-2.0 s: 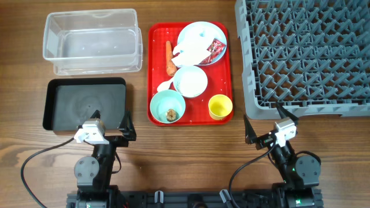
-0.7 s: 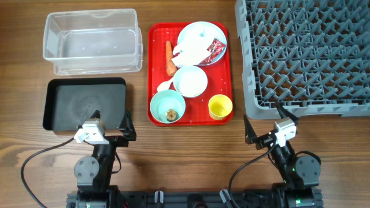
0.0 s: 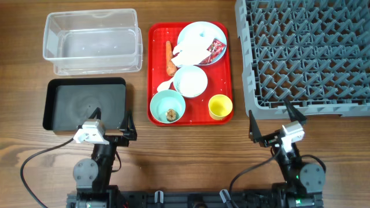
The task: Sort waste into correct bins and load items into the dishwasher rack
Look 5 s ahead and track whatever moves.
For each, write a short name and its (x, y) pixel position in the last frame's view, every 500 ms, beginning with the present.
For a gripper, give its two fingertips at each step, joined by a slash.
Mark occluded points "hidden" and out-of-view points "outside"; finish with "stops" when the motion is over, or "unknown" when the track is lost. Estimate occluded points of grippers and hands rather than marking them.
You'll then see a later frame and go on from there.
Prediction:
crumpled white napkin: (193, 48) (193, 48) (193, 48) (193, 48) (193, 48) (193, 48) hidden hidden (108, 51) (119, 49) (116, 48)
red wrapper: (213, 51) (213, 51) (213, 51) (213, 51) (213, 51) (212, 49) hidden hidden (121, 42) (119, 34) (119, 33)
robot's left gripper: (100, 108)/(128, 108) (87, 92)/(121, 98) (106, 55)/(138, 52) (144, 55)/(171, 53) (183, 36)/(207, 43) (196, 46)/(215, 54) (205, 44)/(205, 44) (113, 15)/(113, 15) (93, 29)/(120, 23) (109, 16)/(121, 14) (119, 28)/(144, 22)
robot's right gripper: (245, 112)/(279, 99) (253, 110)/(294, 96) (237, 59)/(271, 41) (249, 37)/(278, 36) (271, 43)/(299, 48) stops

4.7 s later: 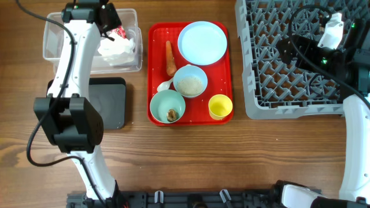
orange carrot: (170, 58) (171, 59) (171, 59) (172, 59) (148, 65) (93, 83) (86, 106) (91, 104) (95, 102) stops
robot's left gripper: (99, 25)/(113, 20) (151, 46)/(173, 43) (164, 64)/(183, 60) (172, 62)/(174, 62) (160, 47)/(163, 46) (83, 83)/(88, 79) (88, 109)/(91, 106) (93, 114)/(102, 98) (131, 75)/(155, 70) (184, 107)/(203, 112) (185, 111)/(185, 111)
robot's right gripper: (272, 45)/(301, 51) (272, 45)/(301, 51) (272, 47)/(300, 53) (272, 47)/(300, 54) (272, 47)/(300, 54) (272, 48)/(299, 54) (270, 51)/(297, 58) stops

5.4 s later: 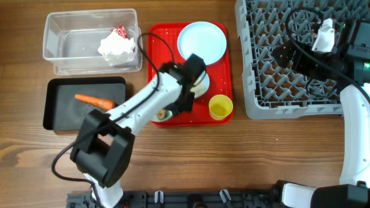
green bowl: (160, 105) (110, 90) (90, 89) (75, 97) (69, 84) (95, 78) (131, 90) (162, 103) (164, 104) (168, 107) (170, 107)
brown food scrap: (162, 114) (110, 97) (88, 96) hidden hidden (88, 111) stops
robot's left gripper: (176, 108)/(176, 108) (125, 81)/(125, 81) (93, 77)/(93, 77) (72, 90)/(72, 90) (63, 80)/(63, 80) (81, 76)/(81, 76) (160, 95)/(160, 95) (175, 105)/(182, 107) (177, 111)/(188, 114) (178, 120)/(191, 125) (194, 61)/(209, 70)

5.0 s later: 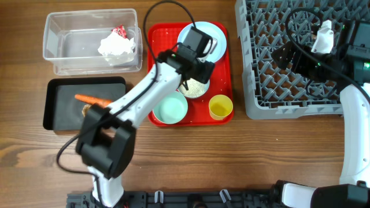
light blue bowl: (192, 82) (192, 82) hidden hidden (110, 90) (83, 101) (75, 92) (73, 91) (80, 81) (126, 57) (200, 75)
white rice: (192, 87) (192, 87) hidden hidden (109, 93) (78, 111) (76, 114) stops
robot's left gripper: (195, 63)/(210, 71) (202, 82)/(210, 87) (205, 83)/(205, 84) (184, 66)/(184, 66) (126, 79)/(126, 79) (87, 91)/(87, 91) (71, 82)/(71, 82) (65, 84)/(65, 84) (66, 84)/(66, 84) (157, 40)/(157, 40) (213, 88)/(213, 88)

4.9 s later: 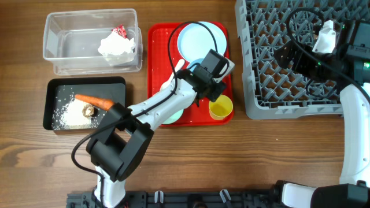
yellow cup: (220, 107) (220, 109) (218, 109) (216, 110) (203, 64) (204, 50) (203, 49) (210, 48) (241, 46) (269, 52) (282, 83)
robot's left gripper: (215, 84)/(215, 84) (192, 76)/(209, 86) (202, 99)/(216, 108) (209, 107)/(209, 107) (190, 49)/(190, 49) (196, 47)/(196, 47) (196, 48)/(196, 48) (197, 47)/(197, 47) (197, 47)/(199, 51) (170, 51)/(190, 50) (163, 51)/(186, 49)
robot's right gripper: (271, 54)/(298, 63) (271, 54)/(298, 63) (272, 52)/(299, 61) (272, 52)/(298, 61) (244, 52)/(258, 44) (207, 58)/(207, 44) (203, 61)/(202, 46) (201, 59)/(199, 47) (225, 46)/(225, 36) (271, 51)/(287, 55) (272, 82)/(293, 85)

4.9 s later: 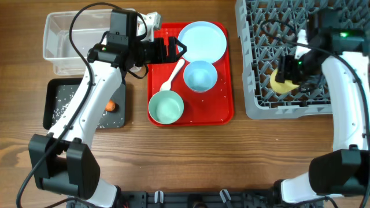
light blue bowl: (200, 76) (200, 76) (200, 76) (200, 76) (200, 76) (201, 76) (253, 19) hidden (282, 20) (284, 22) (284, 24)
yellow cup: (284, 80) (275, 93) (273, 94) (271, 95) stops
robot's left gripper: (163, 51)/(186, 49) (163, 51)/(186, 49) (163, 51)/(186, 49) (154, 61)/(178, 58) (134, 66)/(161, 62) (124, 65)/(152, 60) stops
robot's right gripper: (276, 79)/(297, 82) (267, 89)/(287, 92) (260, 77)/(286, 81) (214, 49)/(240, 48) (210, 69)/(224, 69) (217, 76)/(217, 76) (282, 5)/(283, 5) (303, 1)/(303, 1) (289, 13)/(289, 13) (289, 15)/(290, 15) (290, 18)/(291, 18)

